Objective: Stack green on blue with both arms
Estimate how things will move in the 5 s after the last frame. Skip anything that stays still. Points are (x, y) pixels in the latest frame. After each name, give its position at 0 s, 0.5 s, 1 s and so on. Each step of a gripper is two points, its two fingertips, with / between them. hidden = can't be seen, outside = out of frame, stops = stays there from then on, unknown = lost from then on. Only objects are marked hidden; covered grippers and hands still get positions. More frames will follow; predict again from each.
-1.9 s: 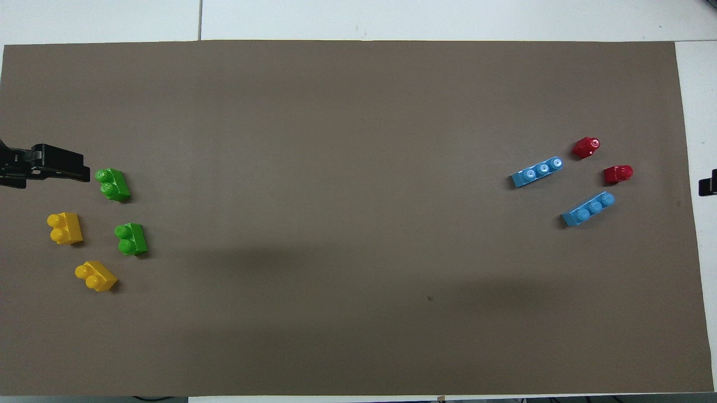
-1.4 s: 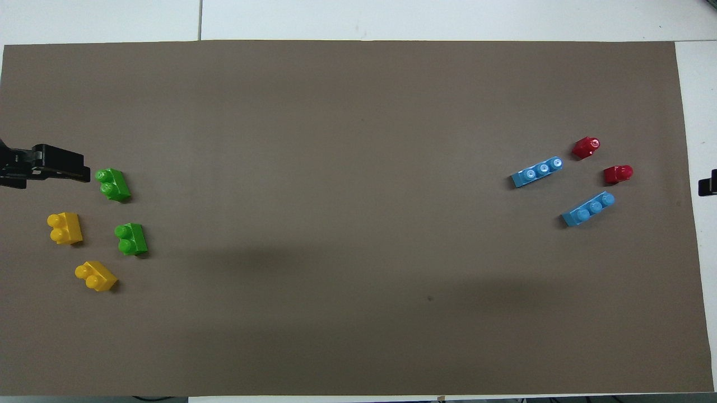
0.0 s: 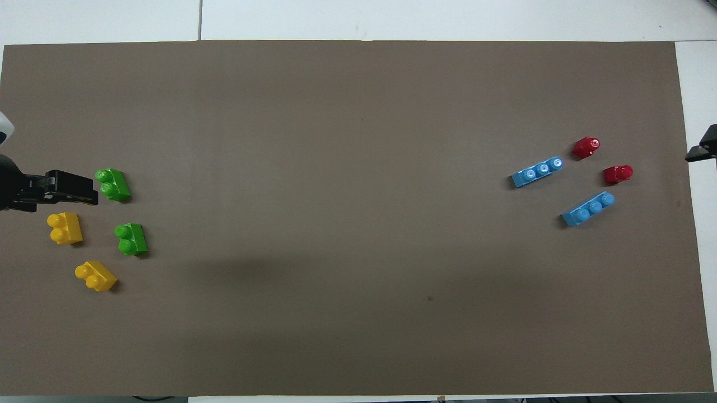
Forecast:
robot's left gripper: (92, 199)/(34, 206) (80, 196)/(23, 209) (97, 188)/(48, 209) (113, 180)/(71, 201) (113, 177)/(75, 198) (115, 173)/(78, 193) (118, 174)/(86, 192) (123, 178)/(92, 195) (121, 180)/(96, 194) (119, 182)/(100, 192) (115, 182)/(103, 189)
robot's right gripper: (715, 189)/(676, 145) (663, 176)/(647, 125) (622, 176)/(602, 132) (597, 180)/(578, 139) (583, 187)/(565, 149) (571, 182)/(554, 145) (557, 177)/(542, 141) (556, 176)/(544, 143) (560, 176)/(551, 150) (555, 177)/(546, 149) (545, 167)/(541, 153)

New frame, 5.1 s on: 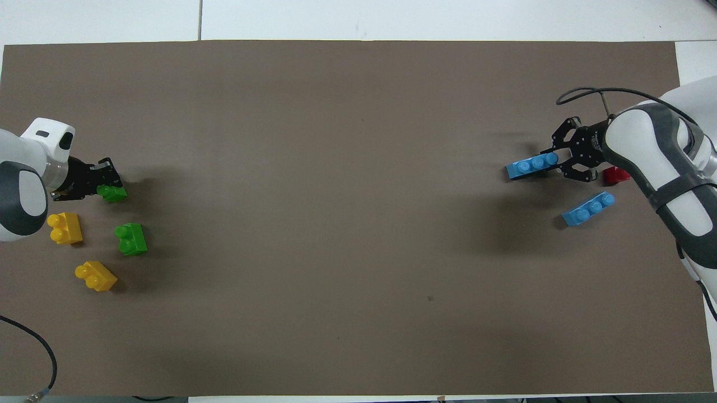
green two-stud brick: (110, 191) (103, 185) (108, 171) (144, 165) (216, 174) (297, 190) (318, 197) hidden hidden hidden hidden
long blue brick: (532, 166) (477, 152) (379, 146) (345, 167) (350, 181) (349, 194) (351, 198) stops
robot's left gripper: (114, 182)/(101, 189) (99, 177)/(89, 186) (102, 158)/(96, 171) (156, 156)/(151, 172) (235, 167)/(234, 183) (300, 184)/(300, 201) (323, 188)/(324, 204) (337, 193)/(338, 208) stops
robot's right gripper: (540, 165)/(535, 152) (477, 144)/(475, 128) (385, 157)/(385, 141) (359, 179)/(361, 164) (363, 192)/(364, 178) (364, 201)/(364, 187) stops

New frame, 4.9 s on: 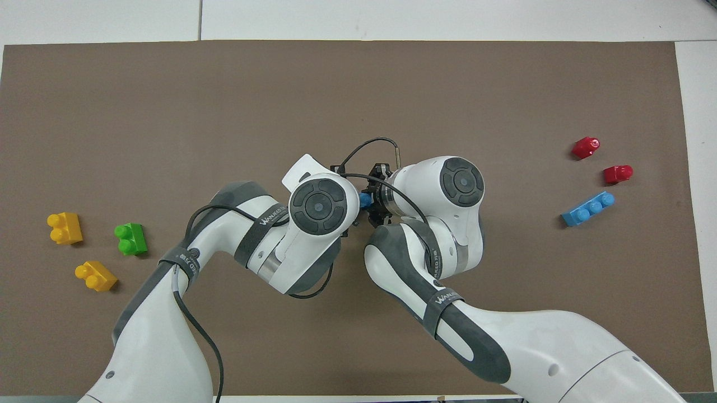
robot's left gripper: (342, 191)/(343, 206) (327, 168)/(329, 204) (313, 164)/(310, 207) (235, 136)/(224, 179) (176, 136)/(136, 162) (132, 138)/(78, 145) (102, 152)/(40, 158) (100, 170)/(37, 171) (109, 170)/(49, 173) stops
robot's right gripper: (365, 207)/(365, 192) (367, 206)/(366, 191) (373, 208)/(373, 170) (417, 180)/(420, 135) (528, 162)/(516, 108) (661, 163)/(621, 121) (705, 170)/(642, 163) outside/(652, 176) stops

